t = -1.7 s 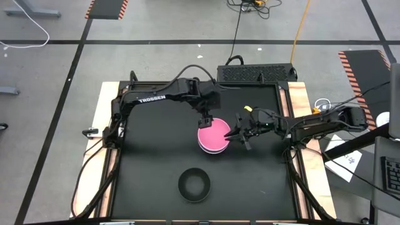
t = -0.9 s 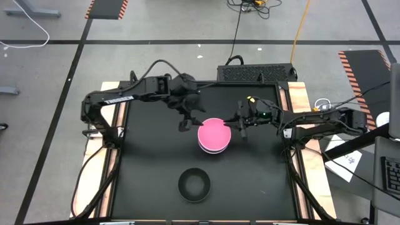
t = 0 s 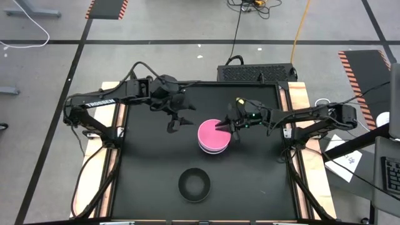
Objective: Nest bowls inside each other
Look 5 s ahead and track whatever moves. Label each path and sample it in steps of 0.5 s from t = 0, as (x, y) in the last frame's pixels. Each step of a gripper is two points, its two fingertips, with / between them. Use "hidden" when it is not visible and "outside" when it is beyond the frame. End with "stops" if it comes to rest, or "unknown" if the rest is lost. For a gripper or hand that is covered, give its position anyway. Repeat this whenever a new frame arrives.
left gripper: (194, 124)/(196, 110) (179, 124)/(181, 109) (172, 126)/(173, 111) (170, 129)/(171, 113) (169, 129)/(171, 114) (170, 130)/(172, 115) (168, 133)/(171, 118) (158, 137)/(160, 121) (151, 140)/(154, 125) stops
right gripper: (214, 126)/(215, 129) (211, 135)/(212, 138) (208, 140)/(208, 143) (205, 144)/(206, 148) (204, 143)/(205, 146) (202, 136)/(202, 139) (199, 130)/(199, 133) (197, 134)/(197, 137) (196, 136)/(196, 139) (196, 136)/(196, 140) (198, 132)/(199, 135)

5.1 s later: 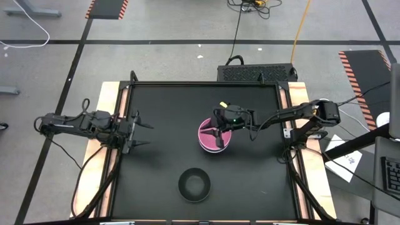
right gripper: (200, 129)/(200, 133) (201, 128)/(201, 130) (211, 125)/(211, 128) (213, 125)/(213, 128) (214, 126)/(215, 129) (213, 126)/(213, 130) (213, 134)/(214, 137) (216, 147)/(217, 151) (225, 152)/(227, 155) (234, 148)/(236, 151) (241, 156)/(244, 160)

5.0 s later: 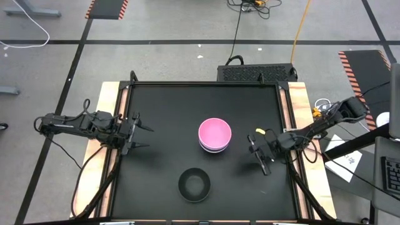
right gripper: (241, 156)/(244, 160) (238, 166)/(241, 171) (233, 174)/(236, 179) (234, 173)/(237, 178) (225, 173)/(230, 176) (218, 173)/(225, 178) (211, 173)/(220, 181) (205, 180)/(214, 188) (203, 184)/(210, 193) stops

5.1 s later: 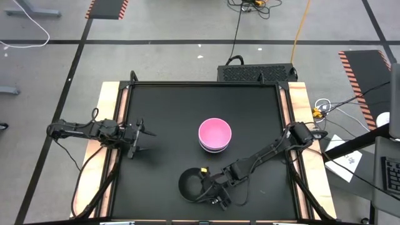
black bowl: (194, 185) (194, 180) (192, 175) (197, 160) (208, 136) (215, 122) (217, 124) (217, 126) (215, 127) stops
right gripper: (202, 187)/(208, 194) (202, 185)/(207, 190) (201, 183)/(204, 186) (207, 167)/(211, 171) (217, 144)/(220, 147) (222, 130)/(224, 133) (222, 131)/(224, 134) (221, 133)/(223, 136) (218, 134)/(220, 137) stops

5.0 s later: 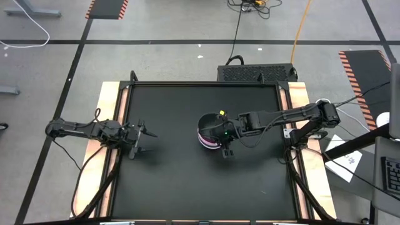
right gripper: (215, 135)/(217, 138) (215, 132)/(217, 136) (216, 133)/(217, 137) (216, 130)/(218, 138) (216, 129)/(218, 139) (216, 128)/(218, 139) (217, 127)/(219, 139) (218, 126)/(220, 139) (217, 126)/(219, 138) (214, 126)/(217, 138) (213, 125)/(216, 137)

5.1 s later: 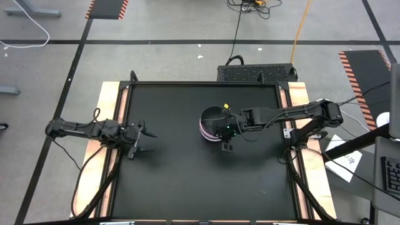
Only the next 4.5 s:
right gripper: (213, 125)/(216, 136) (217, 125)/(219, 136) (218, 125)/(220, 136) (215, 124)/(217, 134) (213, 121)/(211, 131) (212, 122)/(210, 131) (214, 123)/(212, 131) (227, 115)/(225, 121) (230, 114)/(228, 118) (233, 115)/(231, 119)

